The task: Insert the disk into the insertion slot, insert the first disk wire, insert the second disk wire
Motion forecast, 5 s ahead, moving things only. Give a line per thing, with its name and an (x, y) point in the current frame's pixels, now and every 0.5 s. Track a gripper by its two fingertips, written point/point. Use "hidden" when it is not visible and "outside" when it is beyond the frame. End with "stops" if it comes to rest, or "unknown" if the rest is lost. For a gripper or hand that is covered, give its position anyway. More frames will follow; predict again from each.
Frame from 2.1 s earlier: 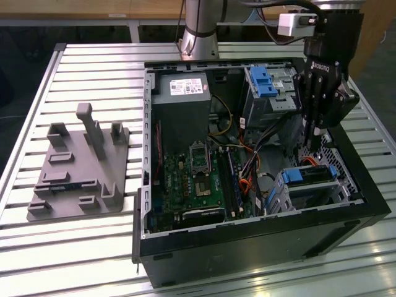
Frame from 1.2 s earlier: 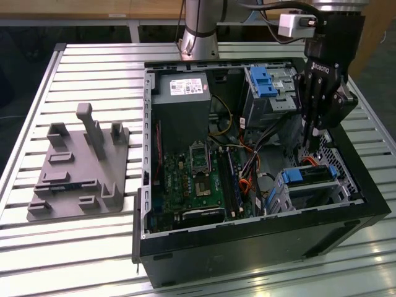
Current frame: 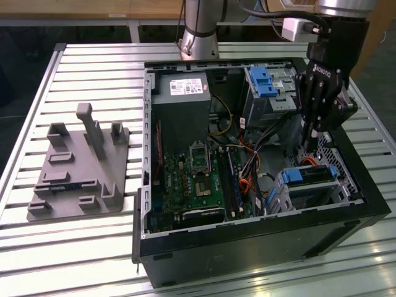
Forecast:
blue SATA data cable: (306, 140) (305, 140) (305, 141) (306, 144) (307, 146) (308, 148) (308, 148) (308, 148) (308, 149) (308, 151) (309, 152)
gripper: (310, 136)/(313, 138) (308, 134)/(311, 137) (310, 137)/(313, 140) (312, 140)/(315, 143) (313, 143)/(317, 145) (312, 142)/(316, 145) (312, 142)/(315, 145) (312, 142)/(315, 145) (312, 141)/(315, 145) stops

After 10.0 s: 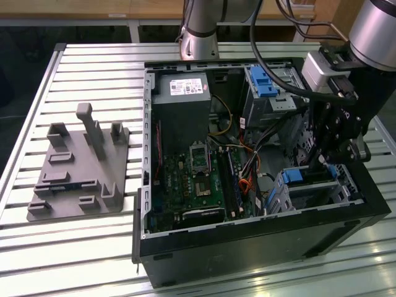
blue SATA data cable: (312, 157) (313, 152) (314, 147) (312, 143) (311, 142) (310, 141) stops
gripper: (319, 147)/(322, 151) (318, 142)/(325, 151) (316, 138)/(326, 150) (316, 132)/(325, 144) (313, 131)/(323, 142) (309, 133)/(319, 144) (307, 132)/(316, 143) (305, 131)/(315, 142) (306, 133)/(316, 143) stops

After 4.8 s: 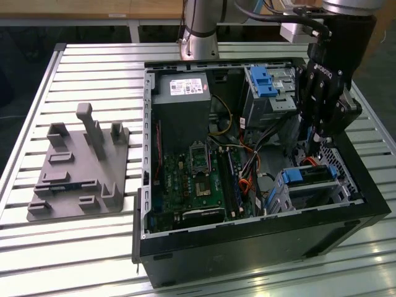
gripper: (306, 132)/(317, 141) (308, 134)/(319, 142) (308, 136)/(319, 143) (308, 138)/(319, 145) (308, 139)/(319, 146) (309, 141)/(317, 146) (309, 141)/(317, 146) (309, 141)/(316, 146) (309, 140)/(316, 144) (308, 136)/(315, 140) (308, 133)/(315, 138)

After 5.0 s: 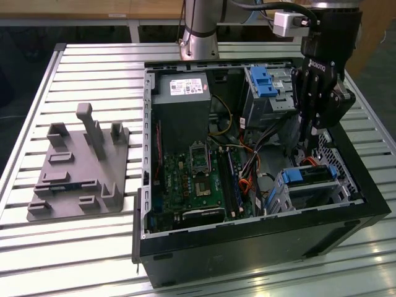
gripper: (308, 133)/(315, 138) (308, 134)/(315, 138) (309, 135)/(316, 140) (308, 137)/(316, 142) (309, 139)/(316, 144) (309, 140)/(316, 145) (309, 141)/(316, 146) stops

